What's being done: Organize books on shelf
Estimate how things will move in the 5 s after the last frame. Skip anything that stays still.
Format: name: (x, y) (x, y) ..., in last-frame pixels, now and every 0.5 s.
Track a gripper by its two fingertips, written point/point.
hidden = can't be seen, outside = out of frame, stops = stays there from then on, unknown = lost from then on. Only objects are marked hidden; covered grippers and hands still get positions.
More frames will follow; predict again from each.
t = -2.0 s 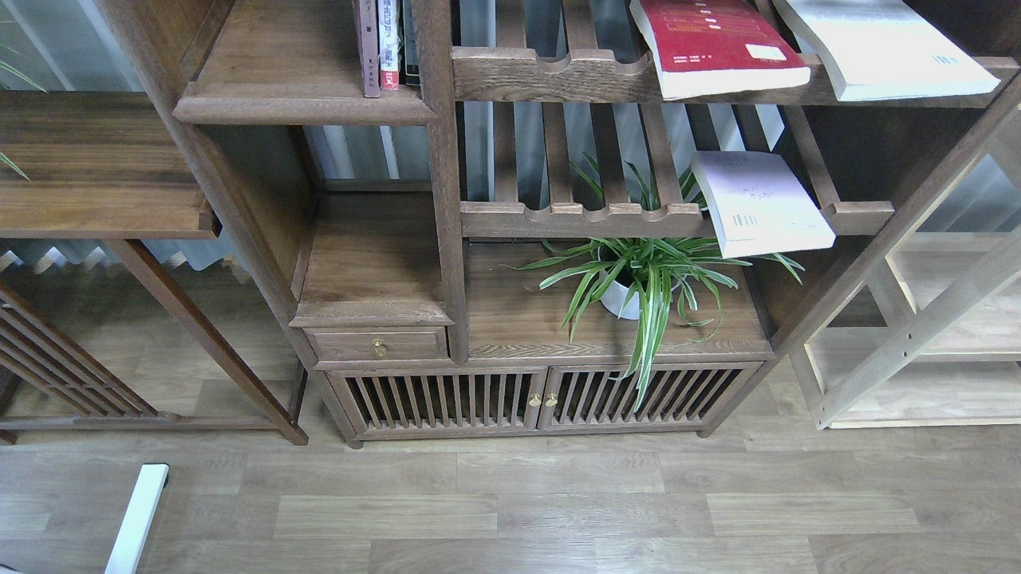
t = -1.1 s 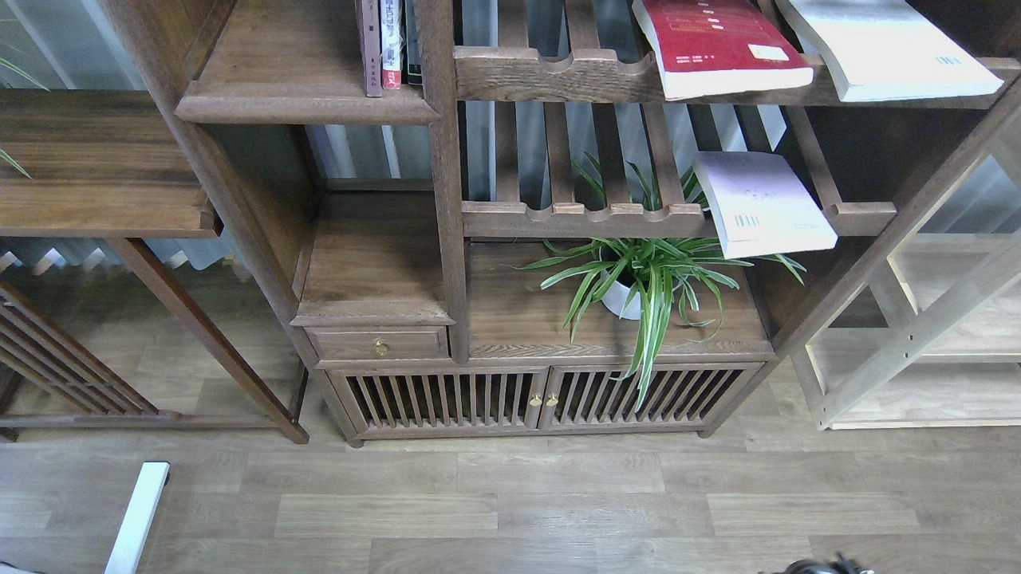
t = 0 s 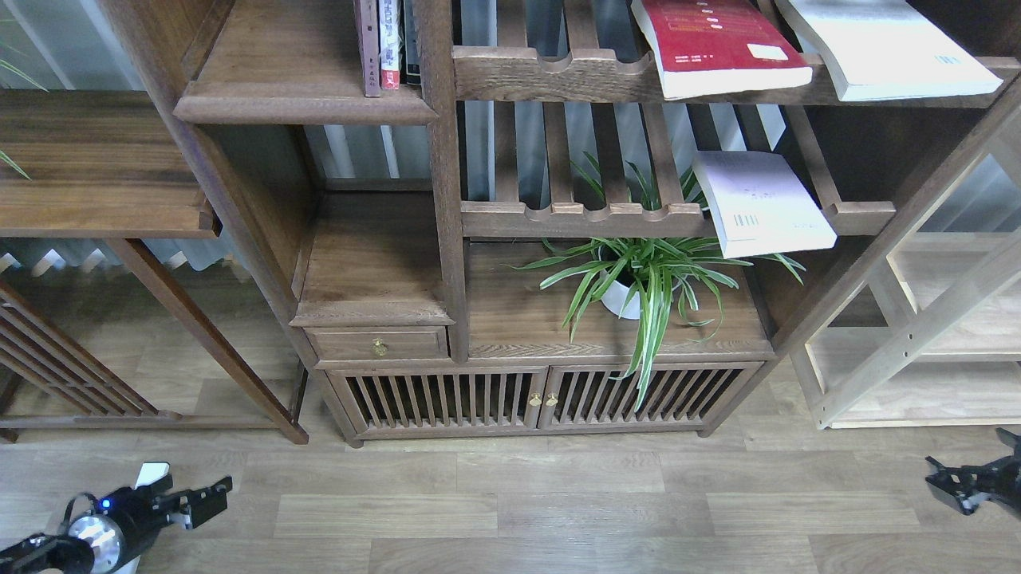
white and yellow-green book: (881, 38) (881, 38) (881, 38) (881, 38) (881, 38) (881, 38) (881, 38) (881, 37) (881, 35) (881, 33) (906, 22)
robot's left gripper: (196, 461)/(199, 521) (218, 360)/(222, 416) (252, 303)/(257, 358) (266, 221)/(267, 276) (207, 173)/(212, 231) (180, 171)/(185, 230) (176, 165)/(181, 224) (168, 160)/(174, 219) (156, 141)/(165, 201) (153, 138)/(161, 199) (148, 148)/(155, 208)
robot's right gripper: (968, 407)/(1001, 461) (1014, 363)/outside outside outside outside (945, 85)/(1004, 95) (913, 71)/(978, 71) (902, 35)/(958, 35) (882, 24)/(934, 24) (903, 20)/(912, 20) (944, 8)/(944, 8)

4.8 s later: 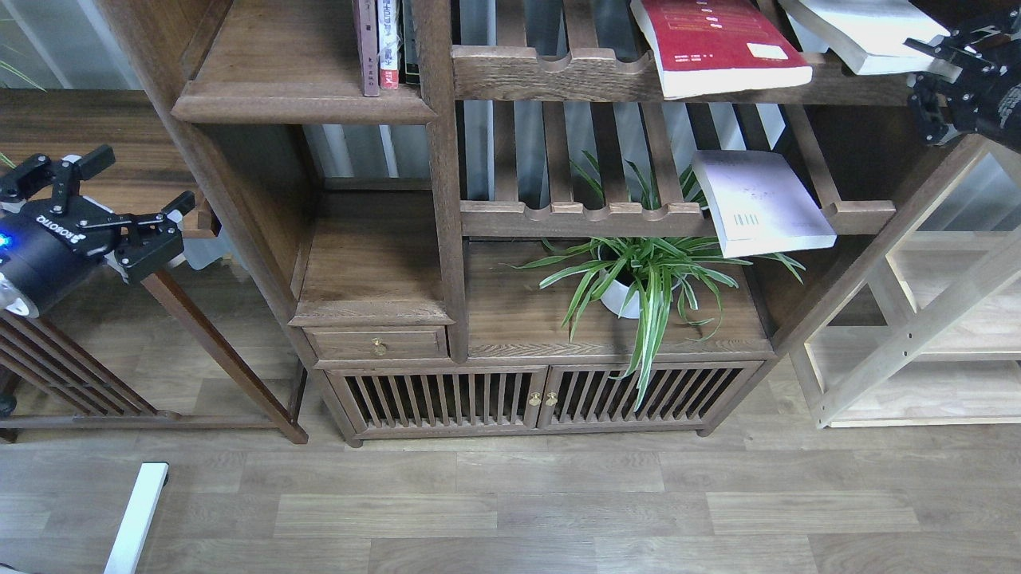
white and yellow-green book: (884, 24) (944, 19) (989, 5) (1002, 39) (997, 152) (992, 348) (801, 423) (706, 429) (632, 409) (579, 385) (541, 383)
robot's left gripper: (148, 140)/(156, 200) (148, 166)/(154, 225) (146, 170)/(153, 229) (156, 178)/(163, 236) (177, 198)/(183, 255) (287, 273)/(285, 325) (400, 380)/(384, 425) (476, 417)/(450, 456) (506, 387)/(467, 416) (508, 373)/(467, 401) (490, 364)/(473, 374)
robot's right gripper: (920, 17)/(920, 17) outside outside outside outside outside (868, 393)/(869, 394) (724, 428)/(726, 429) (675, 375)/(677, 375) (586, 360)/(587, 360) (520, 361)/(521, 360)

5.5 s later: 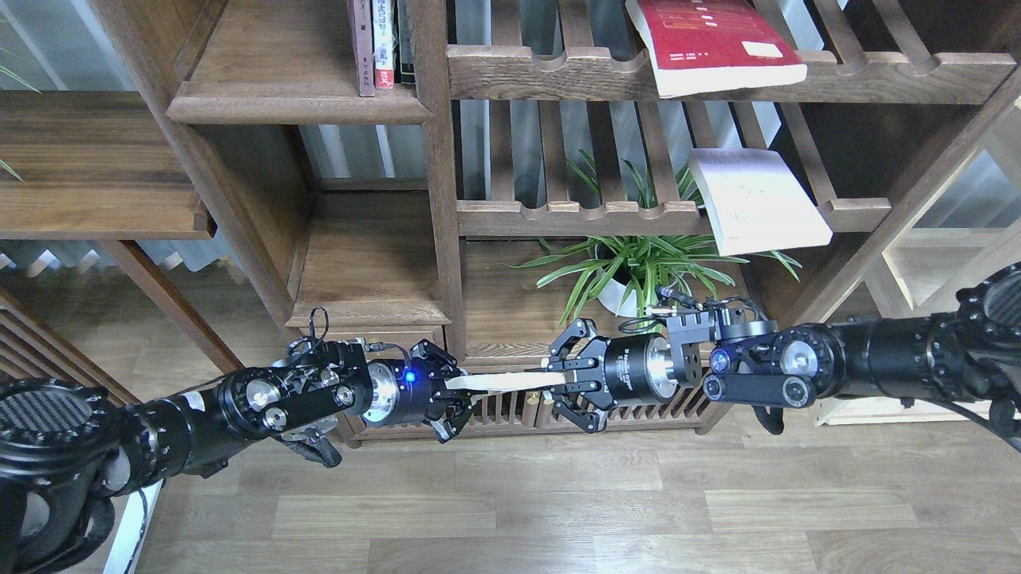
white and yellow-green book: (504, 381) (516, 378) (522, 337) (393, 274) (311, 194) (266, 111) (221, 27) (266, 18) (290, 18) (303, 19) (297, 23)
robot's left gripper: (480, 385)/(477, 387) (487, 396)/(484, 399) (531, 358)/(528, 363) (390, 296)/(388, 302) (215, 168)/(216, 177) (134, 4)/(137, 13) outside outside outside outside/(310, 2) outside
robot's right gripper: (522, 358)/(524, 358) (529, 329)/(570, 335) (727, 276)/(766, 300) (866, 341)/(909, 374) (894, 381)/(942, 415) (897, 387)/(946, 421) (904, 385)/(953, 420) (903, 380)/(952, 414) stops

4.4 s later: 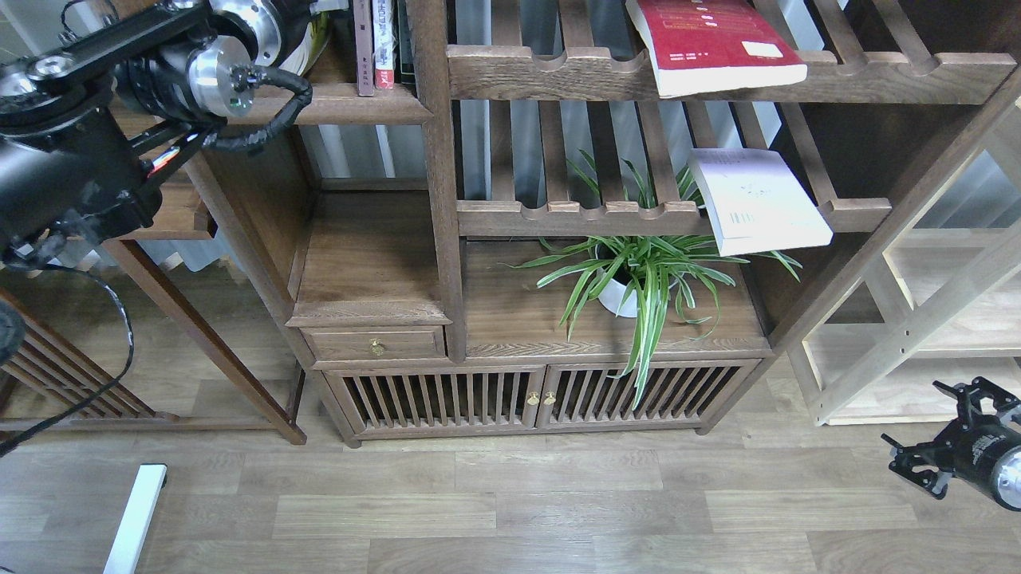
robot's left gripper: outside/(312, 3) outside outside/(272, 2) outside outside outside outside/(302, 11) outside/(273, 14) (255, 92)/(243, 162) (235, 233)/(213, 289) (211, 225)/(191, 282)
robot's right gripper: (901, 375)/(949, 409) (900, 374)/(948, 409) (902, 374)/(950, 408) (905, 374)/(953, 408) (903, 376)/(951, 411) (901, 377)/(950, 412) (903, 377)/(951, 411) (903, 377)/(952, 412) (903, 379)/(951, 414) (922, 331)/(969, 364) (932, 173)/(983, 192)

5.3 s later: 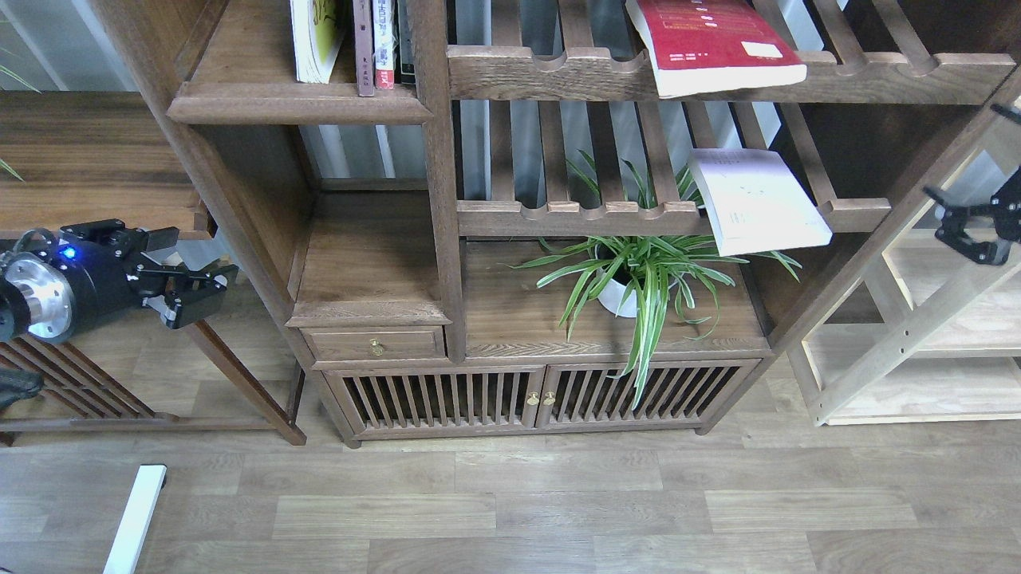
red book: (712, 37) (712, 37) (712, 37) (712, 37) (712, 37) (719, 27) (800, 6) (919, 2) (965, 6) hidden (1007, 147)
robot's left gripper: (213, 225)/(194, 282) (214, 223)/(195, 280) (213, 219)/(194, 276) (212, 215)/(193, 272) (204, 205)/(187, 263) (196, 200)/(179, 259) (185, 195)/(169, 254) (176, 194)/(160, 253) (178, 193)/(162, 252) (181, 192)/(165, 251) (222, 201)/(207, 258)
robot's right gripper: (944, 116)/(1008, 123) (884, 17)/(952, 22) (792, 27)/(856, 30) (725, 21)/(789, 21) (713, 17)/(746, 16) (735, 23)/(736, 23) outside outside outside outside outside

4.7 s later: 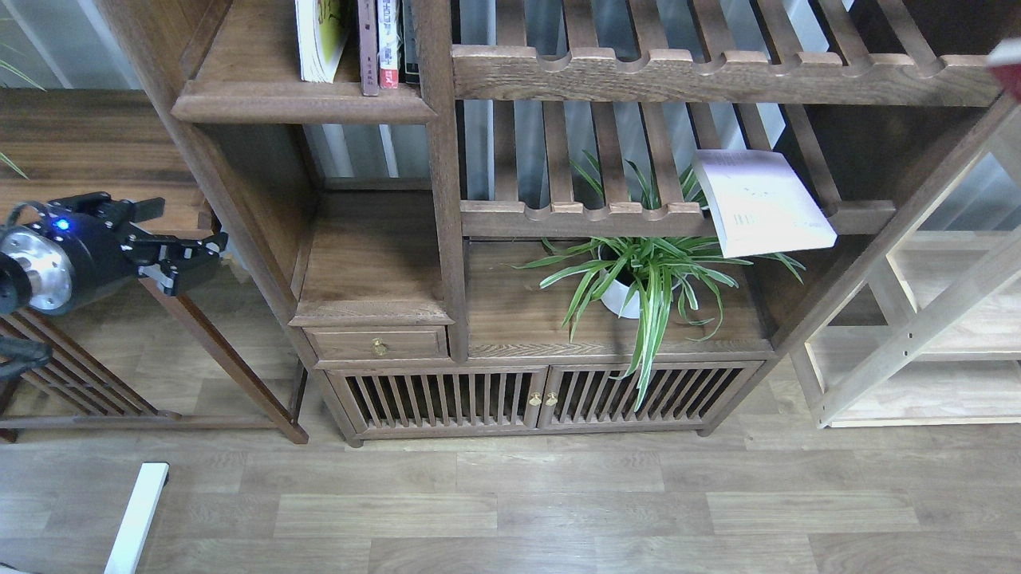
red book: (1011, 67) (1002, 226) (965, 344) (848, 366) (729, 397) (629, 429) (565, 459) (532, 458) (526, 450) (529, 437) (530, 418)
robot's left gripper: (199, 193)/(183, 252) (243, 210)/(228, 266) (307, 248)/(292, 301) (332, 270)/(319, 321) (429, 329)/(409, 380) (477, 437)/(436, 479) (483, 445)/(438, 476) (508, 444)/(463, 474) (514, 454)/(513, 455) (526, 453)/(526, 453) (516, 429)/(516, 429)
robot's right gripper: outside outside outside (870, 340)/(872, 341) (741, 372)/(743, 373) (657, 401)/(659, 401) (596, 431)/(598, 432) (549, 426)/(551, 426) (533, 417)/(535, 418) (529, 410)/(544, 415) (582, 347)/(617, 374)

